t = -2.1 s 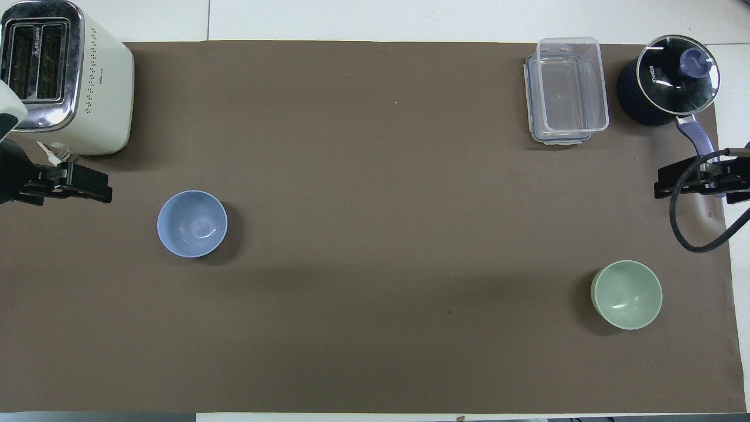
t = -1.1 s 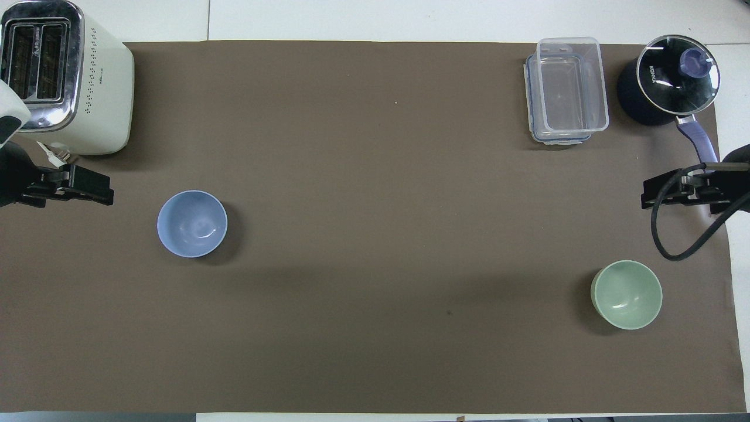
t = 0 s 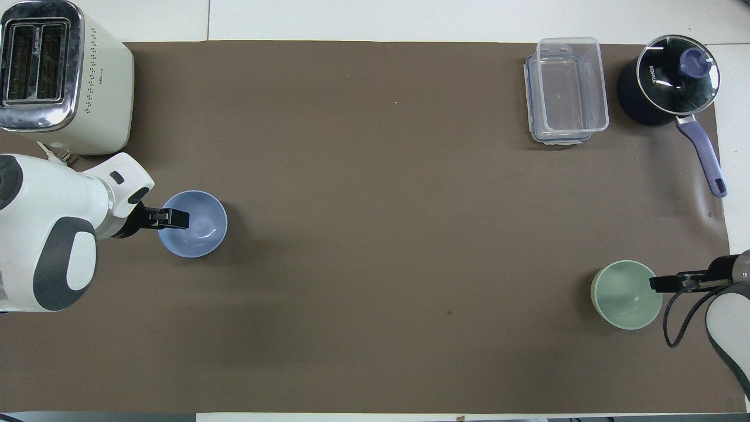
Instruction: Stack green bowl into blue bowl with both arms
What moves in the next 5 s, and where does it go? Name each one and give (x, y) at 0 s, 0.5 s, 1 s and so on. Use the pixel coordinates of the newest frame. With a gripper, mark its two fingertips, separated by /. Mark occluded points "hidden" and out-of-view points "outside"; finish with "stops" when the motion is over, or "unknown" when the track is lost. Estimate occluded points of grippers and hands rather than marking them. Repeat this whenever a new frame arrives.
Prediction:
blue bowl: (192, 224) (192, 224) (194, 224) (218, 219) (269, 208) (362, 241) (403, 264) stops
green bowl: (627, 294) (627, 294) (627, 294) (632, 289) (645, 279) (663, 258) (636, 232) (560, 223) (480, 222) (418, 228) (398, 260)
robot's left gripper: (180, 219)/(135, 220) (186, 214)/(145, 213) (179, 215)/(152, 211) (162, 209)/(160, 209) (203, 198)/(200, 198) (349, 245)/(347, 245) (369, 263)/(367, 263) (378, 262)/(363, 264) (316, 208)/(270, 219) (197, 190)/(148, 199) (132, 200)/(71, 205)
robot's right gripper: (699, 277)/(653, 282) (675, 281)/(632, 286) (665, 286)/(634, 290) (658, 292)/(656, 292) (674, 279)/(672, 279) (699, 250)/(696, 250) (677, 229)/(674, 229) (601, 223)/(599, 223) (518, 228)/(515, 228) (448, 235)/(446, 234) (430, 267)/(427, 266)

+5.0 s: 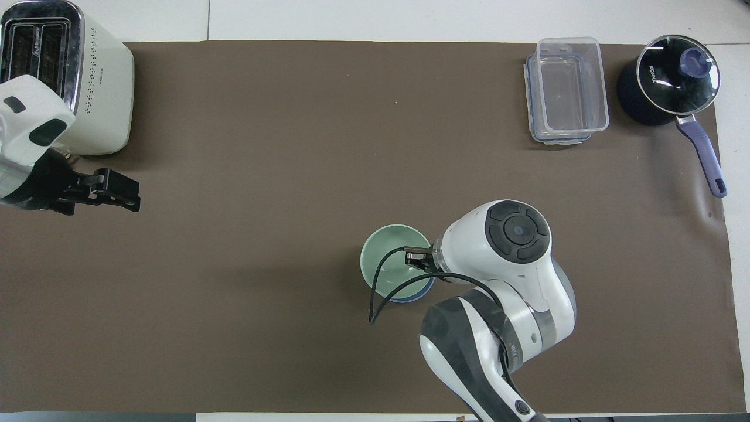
robot's left gripper: (130, 201)/(69, 205) (118, 202)/(57, 205) (107, 200)/(43, 203) stops
robot's right gripper: (430, 267)/(427, 267) (434, 272)/(432, 272) (435, 273)/(433, 273) (438, 274)/(431, 273) (468, 268)/(426, 262) (571, 249)/(524, 242) (655, 219)/(602, 208) (683, 200)/(625, 188) (709, 191)/(647, 179) (727, 190)/(662, 183) (724, 196)/(658, 189)

